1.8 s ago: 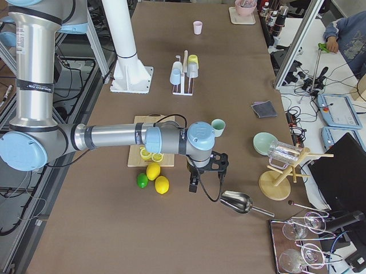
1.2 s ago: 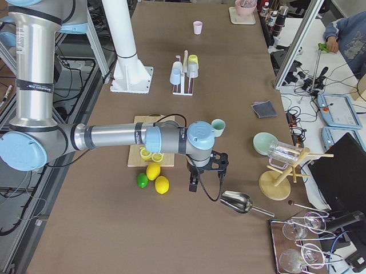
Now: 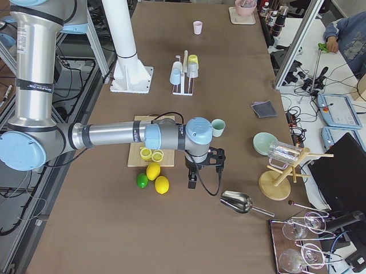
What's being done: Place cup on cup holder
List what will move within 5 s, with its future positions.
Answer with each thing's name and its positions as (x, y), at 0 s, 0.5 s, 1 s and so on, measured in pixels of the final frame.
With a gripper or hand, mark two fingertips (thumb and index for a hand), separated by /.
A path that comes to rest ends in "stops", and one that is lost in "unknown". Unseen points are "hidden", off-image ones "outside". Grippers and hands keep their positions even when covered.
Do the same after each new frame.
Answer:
person's hand: (327, 47)/(330, 51) (327, 47)/(330, 51) (327, 47)/(330, 51) (327, 47)/(330, 51) (327, 47)/(330, 51) (342, 44)/(343, 49) outside outside outside outside (361, 46)/(364, 51)
robot's left gripper: outside outside outside outside outside outside outside outside (212, 1)/(210, 7) (207, 17)/(204, 23) (207, 23)/(204, 28)
robot's right gripper: (194, 166)/(192, 185) (194, 166)/(192, 185) (202, 155)/(202, 173) (210, 137)/(214, 153) (213, 121)/(219, 135) (214, 110)/(222, 123) (218, 105)/(226, 117) (217, 105)/(226, 115) (216, 106)/(227, 114) (210, 110)/(224, 116) (210, 108)/(225, 112)

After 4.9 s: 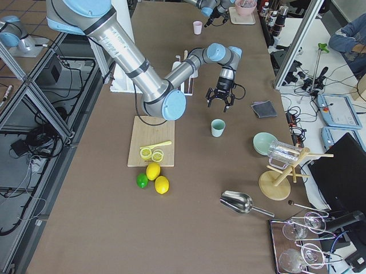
pink cup: (198, 27) (198, 27) (198, 27) (198, 27) (197, 27) (196, 26) (196, 25) (197, 23) (207, 19) (217, 16) (221, 18)
person's hand: (361, 46)/(364, 51) (361, 46)/(364, 52) (361, 46)/(364, 52) (360, 46)/(364, 52) (360, 45)/(364, 51) (361, 44)/(364, 50) (361, 43)/(364, 48) (361, 41)/(365, 46) (362, 37)/(365, 42) (362, 32)/(365, 38) (362, 30)/(365, 36)
robot's left gripper: (207, 22)/(204, 27) (207, 25)/(203, 31) (203, 28)/(200, 33) (199, 29)/(196, 34) (197, 30)/(194, 35) (196, 30)/(193, 34) (194, 31)/(192, 34) (195, 26)/(193, 28) (206, 17)/(204, 19) (218, 16)/(214, 19) (227, 22)/(223, 26)
robot's right gripper: (209, 108)/(223, 113) (218, 110)/(233, 112) (219, 114)/(234, 115) (217, 119)/(232, 121) (217, 119)/(231, 121) (214, 118)/(229, 121) (212, 119)/(227, 122) (210, 121)/(224, 124) (209, 123)/(224, 126) (208, 125)/(222, 128) (207, 128)/(222, 130)

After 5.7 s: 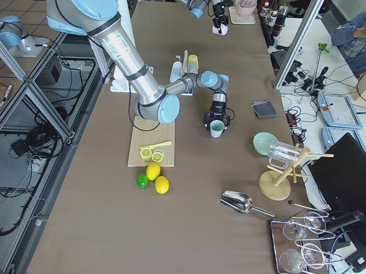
mint green cup: (217, 128) (216, 129) (215, 131) (215, 131) (218, 129) (221, 127) (224, 122) (226, 115) (226, 103) (228, 89) (224, 79)
pink cup: (220, 30) (213, 27) (198, 29) (185, 33) (182, 40) (178, 46) (177, 50) (178, 50) (178, 52) (179, 53) (178, 55)
robot's left gripper: (225, 34)/(220, 35) (219, 31)/(212, 30) (206, 31)/(199, 29) (190, 34)/(181, 34) (184, 43)/(175, 44) (184, 47)/(175, 48) (184, 50)/(175, 51) (185, 50)/(177, 52) (185, 51)/(177, 53) (186, 53)/(178, 55) (187, 50)/(175, 53)
robot's right gripper: (207, 131)/(222, 133) (207, 133)/(222, 135) (207, 135)/(221, 137) (208, 138)/(219, 139) (213, 137)/(224, 139) (216, 134)/(229, 135) (218, 125)/(231, 126) (221, 117)/(234, 118) (221, 101)/(233, 103) (223, 85)/(236, 88) (225, 79)/(236, 84)

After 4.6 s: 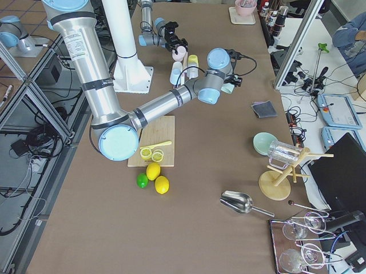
mint green cup: (228, 86) (222, 77) (216, 68) (210, 59) (203, 61) (199, 63) (197, 64) (195, 67) (193, 72) (190, 77) (190, 77)
robot's left gripper: (186, 52)/(178, 55) (187, 50)/(175, 53) (187, 48)/(175, 52) (195, 50)/(184, 54) (206, 48)/(197, 51) (213, 38)/(206, 41) (208, 30)/(204, 33) (205, 20)/(205, 25) (199, 4)/(199, 9) outside outside
robot's right gripper: (224, 82)/(236, 86) (224, 77)/(235, 82) (214, 63)/(222, 70) (207, 55)/(215, 63) (200, 58)/(206, 66) (197, 61)/(204, 68) (196, 62)/(202, 69) (194, 63)/(200, 70) (193, 62)/(199, 69) (190, 61)/(198, 70) (189, 61)/(198, 70)

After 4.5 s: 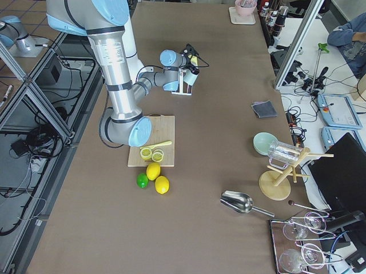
robot's right gripper: (190, 61)/(198, 70) (189, 61)/(198, 70) (189, 61)/(198, 71) (193, 68)/(202, 78) (200, 81)/(207, 91) (204, 98)/(211, 107) (212, 113)/(218, 124) (216, 139)/(218, 154) (205, 169)/(206, 187) (196, 187)/(195, 209) (194, 201)/(193, 224)

